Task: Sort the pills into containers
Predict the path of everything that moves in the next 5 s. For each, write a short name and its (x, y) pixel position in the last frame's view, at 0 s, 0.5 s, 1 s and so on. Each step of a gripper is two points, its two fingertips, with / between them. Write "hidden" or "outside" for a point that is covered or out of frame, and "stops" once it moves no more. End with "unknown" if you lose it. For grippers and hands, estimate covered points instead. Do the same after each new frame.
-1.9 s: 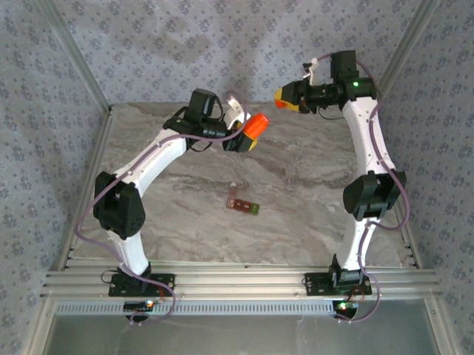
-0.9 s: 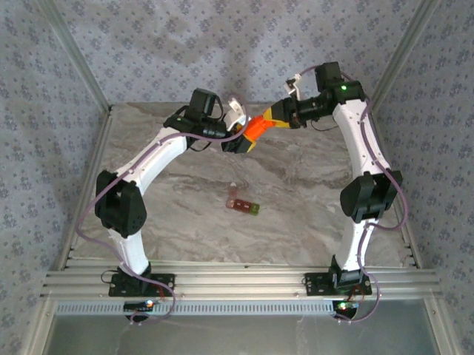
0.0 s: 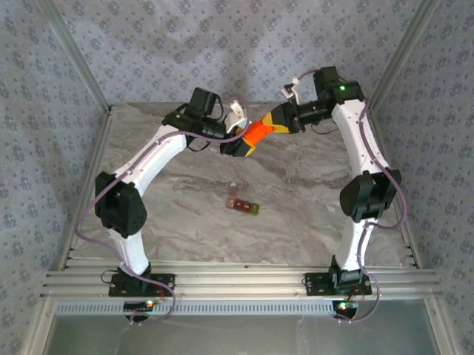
orange pill bottle: (253, 135) (250, 143) (248, 153) (248, 149) (253, 138) (253, 131) (251, 126) (250, 121) stops
orange bottle cap: (266, 126) (263, 135) (260, 144) (257, 139) (260, 129) (259, 121) (257, 113) (256, 106) stops
robot's left gripper: (251, 138)/(254, 149) (249, 147)/(251, 157) (246, 159)/(247, 169) (243, 152)/(246, 163) (250, 142)/(253, 154) (251, 132)/(254, 143) (253, 129)/(255, 139) (253, 125)/(256, 135) (254, 126)/(256, 136) (253, 127)/(256, 137) (250, 131)/(254, 140)
robot's right gripper: (265, 124)/(268, 128) (261, 134)/(265, 138) (254, 147)/(260, 149) (250, 139)/(258, 144) (255, 114)/(263, 127) (269, 105)/(277, 116) (257, 98)/(270, 100) (253, 112)/(266, 112) (252, 108)/(265, 109) (252, 108)/(260, 108) (249, 112)/(258, 114)

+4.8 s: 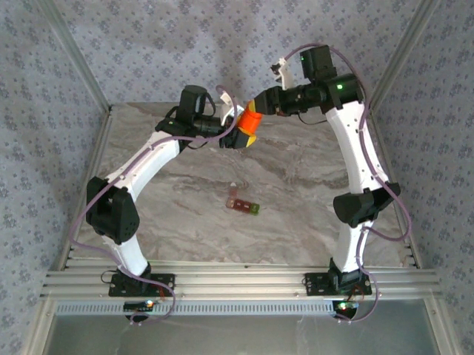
robot's right gripper: (251, 109)/(259, 110) (247, 109)/(260, 115) (279, 83)/(289, 95) (257, 94)/(266, 95) (253, 106)/(263, 105) (251, 109)/(258, 109) (248, 111)/(259, 113) (269, 96)/(280, 104) (261, 89)/(274, 89) (255, 102)/(264, 101) (256, 103)/(263, 102)

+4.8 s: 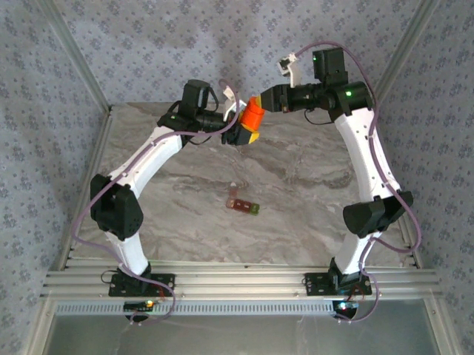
robot's right gripper: (256, 103)/(263, 102) (255, 104)/(263, 105) (270, 93)/(282, 98) (253, 100)/(267, 99) (255, 102)/(263, 102) (252, 107)/(262, 110) (258, 101)/(272, 109) (271, 90)/(281, 93) (261, 95)/(272, 95) (256, 97)/(266, 97) (253, 99)/(259, 99)

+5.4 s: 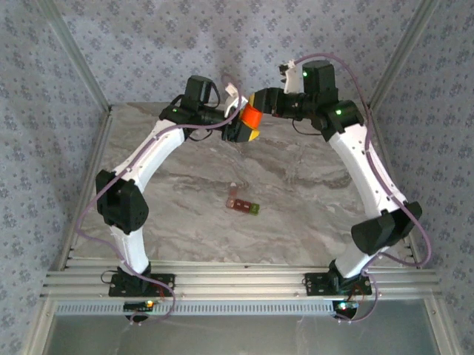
robot's right gripper: (251, 102)/(260, 104) (262, 94)/(273, 100) (268, 88)/(274, 91) (255, 95)/(260, 96) (254, 98)/(258, 98) (251, 102)/(259, 104) (251, 99)/(261, 104) (271, 96)/(280, 103) (264, 93)/(271, 95) (254, 96)/(260, 96) (255, 99)/(259, 99)

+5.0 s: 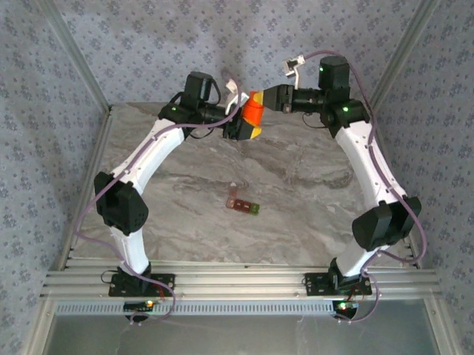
orange pill bottle: (252, 112) (252, 111) (252, 109) (253, 98) (251, 97) (253, 98) stops
orange bottle cap: (256, 98) (256, 97) (256, 95) (256, 84) (255, 82) (256, 84) stops
robot's left gripper: (258, 122)/(260, 130) (258, 126)/(262, 134) (257, 118)/(261, 126) (260, 108)/(263, 117) (259, 108)/(261, 116) (260, 110)/(262, 119) (262, 111)/(263, 119) stops
robot's right gripper: (255, 99)/(259, 99) (255, 102)/(263, 106) (278, 95)/(287, 100) (260, 110)/(267, 111) (253, 107)/(260, 107) (261, 102)/(268, 102) (269, 87)/(276, 86) (259, 84)/(264, 83) (257, 89)/(263, 88) (258, 102)/(264, 101) (251, 102)/(256, 102)

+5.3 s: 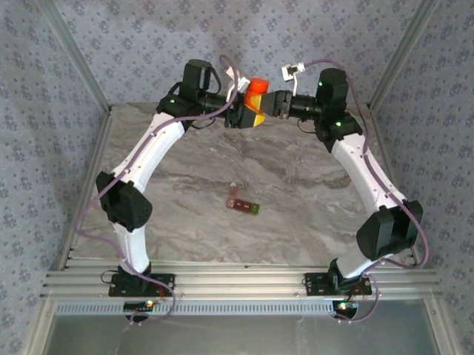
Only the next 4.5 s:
orange bottle cap: (259, 84) (259, 84) (261, 82) (263, 80) (262, 79) (263, 80) (265, 86) (266, 91) (268, 94) (271, 95)
robot's left gripper: (262, 112)/(264, 119) (262, 110)/(264, 116) (260, 105)/(263, 110) (258, 102)/(261, 107) (256, 100)/(259, 105) (236, 89)/(242, 94) (240, 94)/(245, 100) (255, 108)/(258, 115) (258, 113)/(260, 119) (260, 111)/(262, 117)
robot's right gripper: (252, 100)/(255, 100) (255, 98)/(258, 98) (257, 94)/(260, 96) (257, 93)/(260, 95) (258, 92)/(260, 94) (272, 82)/(277, 88) (300, 77)/(306, 84) (284, 73)/(290, 80) (268, 86)/(274, 91) (268, 90)/(272, 93)

